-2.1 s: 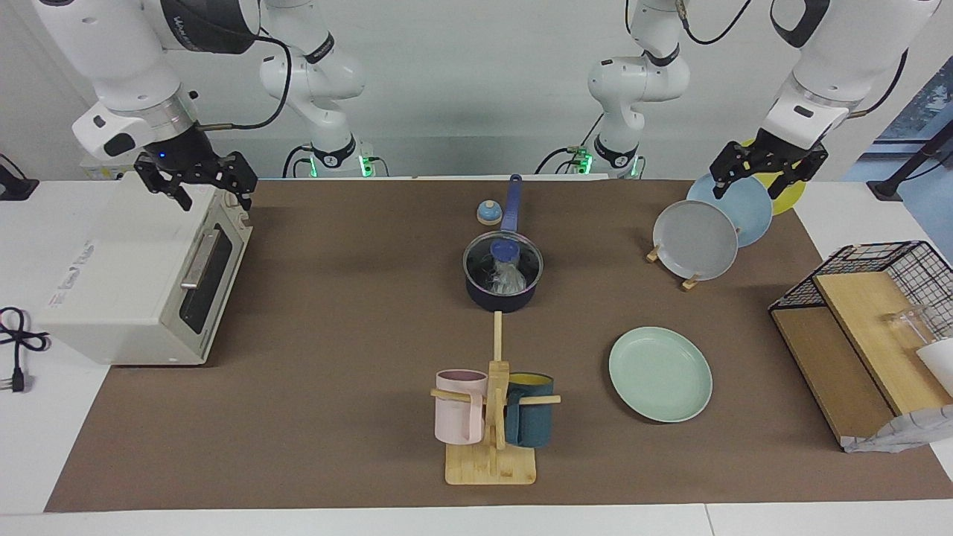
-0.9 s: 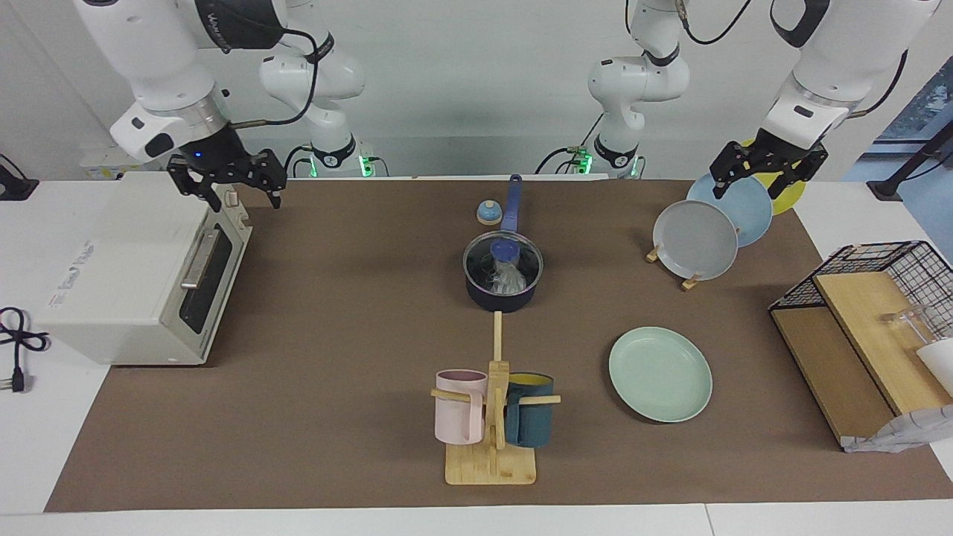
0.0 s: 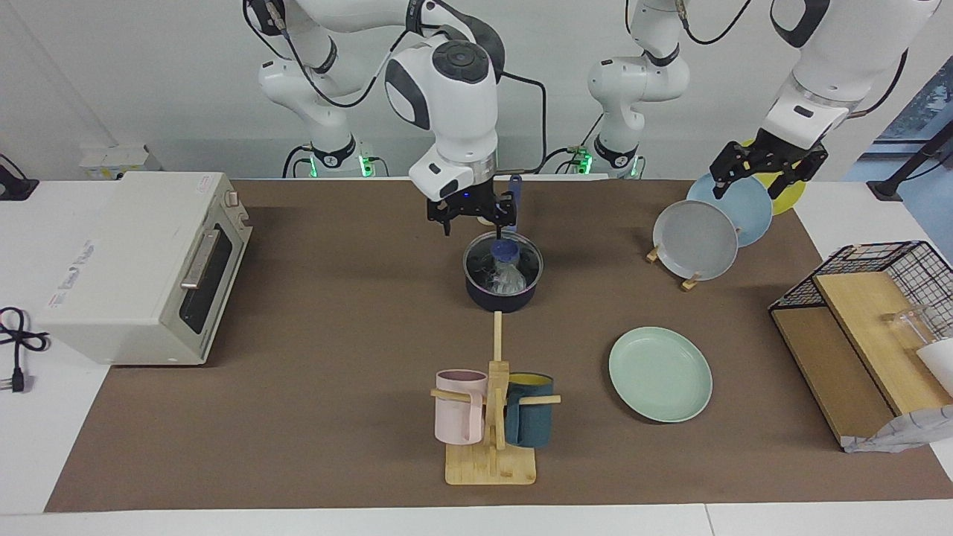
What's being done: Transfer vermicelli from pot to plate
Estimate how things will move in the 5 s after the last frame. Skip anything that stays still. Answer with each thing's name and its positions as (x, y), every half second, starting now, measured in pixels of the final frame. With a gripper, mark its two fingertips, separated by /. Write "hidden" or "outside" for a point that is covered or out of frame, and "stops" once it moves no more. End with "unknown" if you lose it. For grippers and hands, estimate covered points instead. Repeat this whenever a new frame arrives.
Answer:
glass pot lid with blue knob: (503, 264) (503, 264) (503, 264) (503, 264) (503, 264) (503, 263) (488, 266) (419, 284) (339, 306) (319, 312) (322, 309)
robot's left gripper: (721, 194)/(772, 193) (721, 194)/(772, 193) (721, 194)/(772, 193) (721, 194)/(772, 193) (721, 194)/(772, 193) (721, 194)/(772, 193) (720, 194)/(771, 193) (704, 195)/(756, 196) (566, 213)/(614, 220) (492, 245)/(531, 255) (481, 260)/(519, 269)
robot's right gripper: (449, 233)/(496, 236) (481, 234)/(526, 234) (482, 241)/(524, 241) (487, 248)/(528, 246) (487, 252)/(525, 250) (491, 254)/(519, 252) (485, 254)/(514, 252) (408, 275)/(440, 271) (313, 295)/(345, 289) (300, 305)/(330, 299) (307, 303)/(336, 297)

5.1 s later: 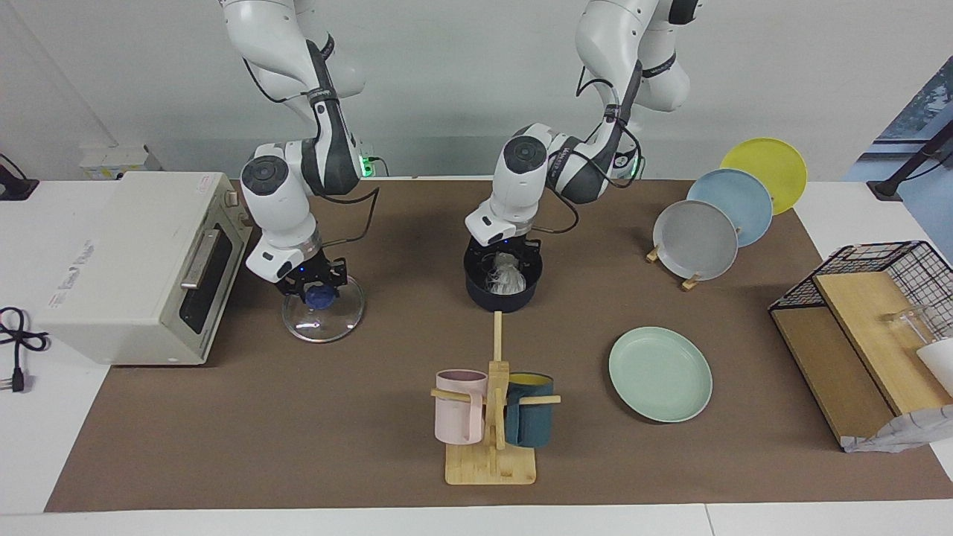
white vermicelli bundle: (506, 275) (506, 276) (502, 278) (542, 254) (628, 274) (657, 344) (657, 367) stops
robot's left gripper: (481, 263)/(519, 271) (480, 271)/(514, 278) (494, 278)/(504, 280) (531, 229)/(542, 231) (641, 260)/(653, 261) (655, 337)/(666, 338) (655, 354)/(666, 355) (661, 340)/(704, 345) (697, 247)/(748, 250) (704, 192)/(754, 194) (699, 187)/(749, 188)
robot's right gripper: (307, 302)/(336, 296) (308, 299)/(339, 293) (292, 291)/(335, 283) (242, 242)/(294, 236) (237, 210)/(292, 204) (229, 206)/(284, 201) (214, 208)/(269, 205) (203, 209)/(258, 207) stops

